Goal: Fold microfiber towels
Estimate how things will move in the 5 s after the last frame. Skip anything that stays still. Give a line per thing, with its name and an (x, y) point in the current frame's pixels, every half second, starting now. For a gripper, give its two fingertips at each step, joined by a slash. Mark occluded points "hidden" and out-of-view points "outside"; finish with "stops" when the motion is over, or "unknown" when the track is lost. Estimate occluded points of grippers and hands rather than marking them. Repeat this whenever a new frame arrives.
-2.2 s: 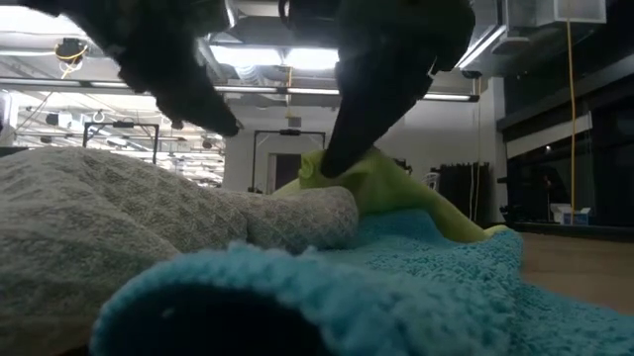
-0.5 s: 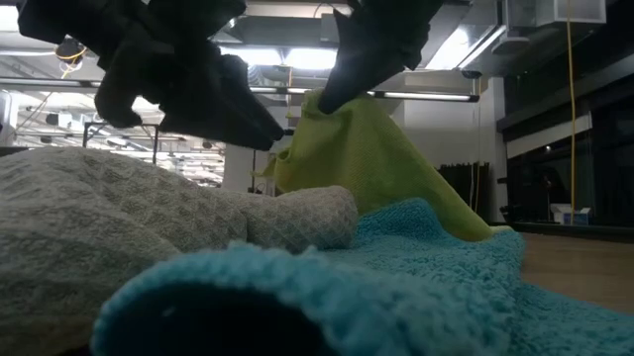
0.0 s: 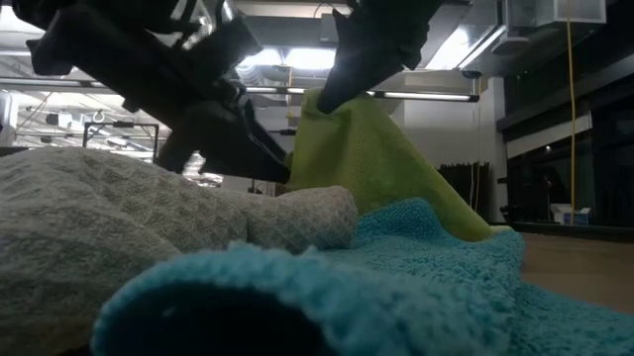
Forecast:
lime green towel: (371, 178) (371, 178) (371, 164) (374, 149) (374, 146) (374, 146) (374, 146) (376, 148) (379, 151) (381, 154) (373, 171)
robot's left gripper: (286, 164)/(287, 180) (271, 138)/(274, 149) (268, 144)/(264, 148) (259, 142)/(252, 143) (265, 154)/(255, 166) (269, 165)/(259, 182) (280, 152)/(274, 173) (272, 162)/(272, 162) (243, 121)/(243, 121) (231, 176)/(224, 177) (215, 95)/(180, 79)
robot's right gripper: (323, 104)/(323, 104) (325, 105)/(326, 105) (316, 80)/(317, 80) (324, 31)/(324, 31) (324, 31)/(325, 31) (325, 32)/(325, 32) (325, 32)/(325, 32) (324, 32)/(325, 32) (336, 40)/(337, 41) (353, 30)/(354, 45) outside

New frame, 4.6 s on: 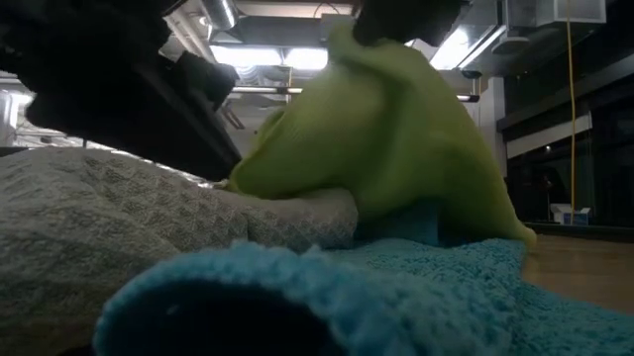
lime green towel: (381, 154) (371, 176) (361, 197) (357, 206) (357, 206) (357, 207) (357, 214) (357, 214) (367, 200) (371, 179) (373, 153)
robot's left gripper: (234, 171)/(220, 171) (206, 93)/(168, 76) (199, 100)/(159, 84) (200, 100)/(159, 88) (204, 101)/(164, 90) (214, 101)/(179, 92) (215, 101)/(180, 92) (215, 102)/(180, 93) (234, 112)/(206, 105) (245, 131)/(216, 124) (250, 131)/(225, 124)
robot's right gripper: (364, 23)/(363, 44) outside outside outside/(358, 55) outside/(316, 0) (361, 195)/(319, 165) (377, 290)/(330, 223) (357, 267)/(332, 222) (333, 171)/(327, 165) (314, 128)/(314, 128) (312, 47)/(313, 47)

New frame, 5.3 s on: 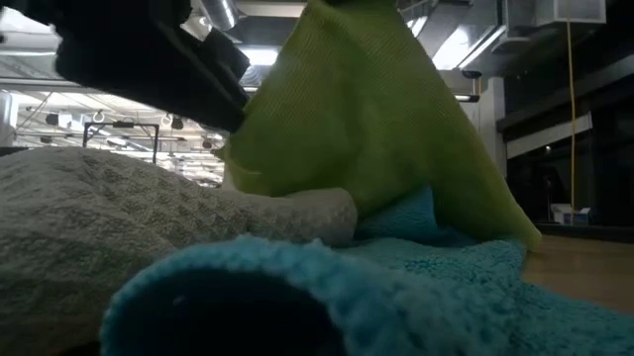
lime green towel: (374, 136) (380, 136) (386, 136) (391, 136) (384, 135) (376, 133) (384, 149) (401, 167) (416, 183) (430, 200) (445, 216)
robot's left gripper: (261, 129)/(239, 122) (275, 161)/(258, 158) (278, 178)/(273, 179) (263, 113)/(263, 113) (216, 128)/(216, 128) (235, 97)/(235, 97) (271, 96)/(271, 96) (321, 121)/(321, 121) (357, 160)/(357, 160) (391, 182)/(391, 182) (386, 178)/(383, 185)
robot's right gripper: outside outside outside outside outside (369, 8)/(370, 9) (404, 47)/(405, 48) (446, 85)/(447, 85) (472, 137)/(473, 137) (509, 181)/(510, 179) (526, 200)/(538, 188)

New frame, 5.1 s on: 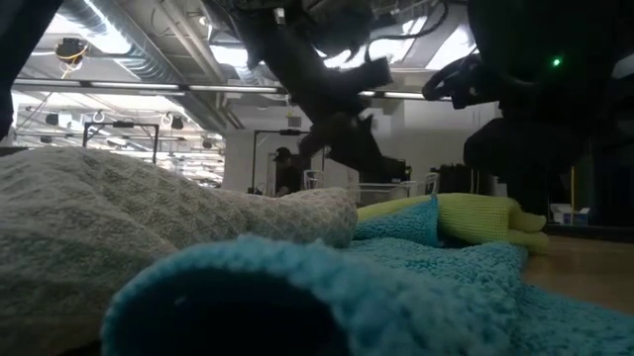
lime green towel: (448, 220) (448, 220) (448, 220) (448, 220) (449, 220) (466, 229) (473, 231) (474, 230) (474, 230) (477, 230) (496, 230)
robot's left gripper: (382, 170)/(379, 176) (296, 126)/(295, 122) (199, 143)/(193, 139) (167, 170)/(156, 167) (200, 171)/(188, 165) (195, 170)/(182, 164) (195, 170)/(182, 165) (194, 170)/(181, 164) (204, 170)/(193, 166) (223, 165)/(212, 160) (226, 165)/(216, 160)
robot's right gripper: (526, 200)/(537, 186) (551, 174)/(538, 163) (478, 164)/(474, 158) (462, 164)/(459, 158) (460, 205)/(464, 195) (475, 258)/(480, 247) (495, 222)/(498, 209) (500, 138)/(508, 134) (464, 184)/(477, 191) (442, 206)/(454, 206) (478, 239)/(493, 235)

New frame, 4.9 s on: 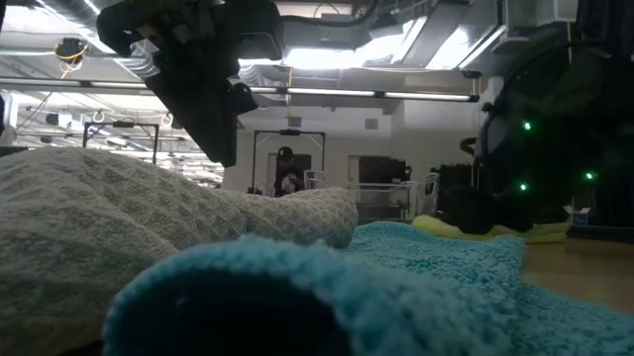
lime green towel: (491, 230) (512, 230) stops
gray waffle-weave towel: (134, 239) (134, 239) (134, 239) (134, 239) (134, 239) (134, 239) (134, 239) (134, 239) (148, 237) (183, 230) (218, 224)
robot's left gripper: (226, 165)/(216, 160) (228, 164)/(218, 159) (243, 158)/(235, 153) (267, 151)/(262, 147) (268, 150)/(263, 146) (269, 150)/(264, 146) (271, 149)/(266, 145) (255, 128)/(243, 114) (192, 215)/(159, 200) (222, 234)/(216, 237) (226, 203)/(225, 205)
robot's right gripper: (471, 241)/(486, 239) (476, 220)/(491, 218) (456, 163)/(465, 166) (470, 138)/(464, 150) (451, 140)/(448, 155) (476, 182)/(466, 200) (524, 201)/(494, 222) (493, 204)/(472, 219) (468, 202)/(455, 212) stops

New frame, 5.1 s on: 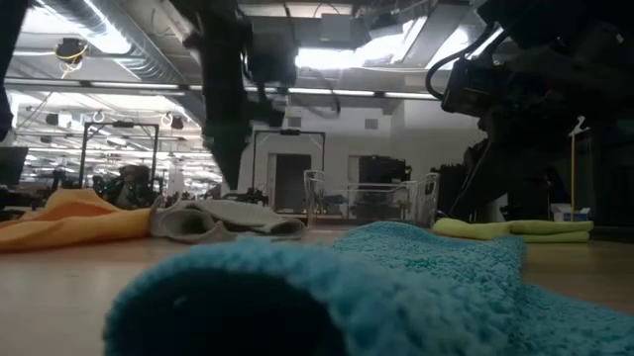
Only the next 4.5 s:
turquoise fluffy towel: (369, 295) (369, 295) (371, 295) (387, 295) (404, 295) (444, 292) (464, 213) (428, 134) (391, 104) (419, 158)
robot's left gripper: (232, 187)/(232, 188) (227, 126)/(226, 124) (219, 108)/(219, 108) (221, 108)/(220, 107) (223, 109)/(222, 108) (224, 108)/(223, 107) (233, 102)/(233, 101) (225, 94)/(224, 93) (212, 86)/(210, 85) (218, 88)/(217, 87)
robot's right gripper: (465, 199)/(455, 212) (496, 161)/(462, 184) (516, 255)/(475, 246) (539, 260)/(481, 243) (554, 270)/(496, 254) (484, 244)/(476, 242) (384, 74)/(384, 74) outside outside outside

